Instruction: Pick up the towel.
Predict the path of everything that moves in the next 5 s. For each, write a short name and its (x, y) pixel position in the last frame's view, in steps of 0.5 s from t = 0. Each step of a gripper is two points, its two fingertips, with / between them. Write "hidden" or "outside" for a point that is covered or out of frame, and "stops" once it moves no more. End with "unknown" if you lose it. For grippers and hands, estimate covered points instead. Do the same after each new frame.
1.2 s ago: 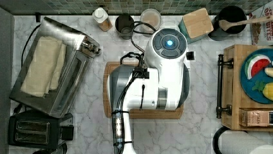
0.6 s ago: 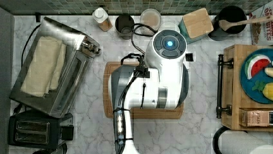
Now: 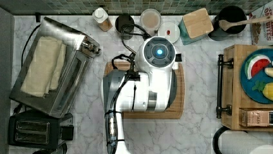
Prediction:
folded beige towel: (44, 66) (44, 66) (44, 66) (44, 66) (44, 66) (44, 66) (42, 65) (42, 58) (46, 53) (54, 52) (74, 52)
gripper: (142, 70)/(139, 67) (121, 62)/(118, 60) (96, 66)/(84, 60) (70, 69)/(45, 62) (61, 73)/(36, 67) (61, 70)/(37, 65) (53, 73)/(30, 69) (41, 64)/(29, 61) (46, 57)/(40, 55) (53, 61)/(47, 59) (66, 61)/(59, 59)

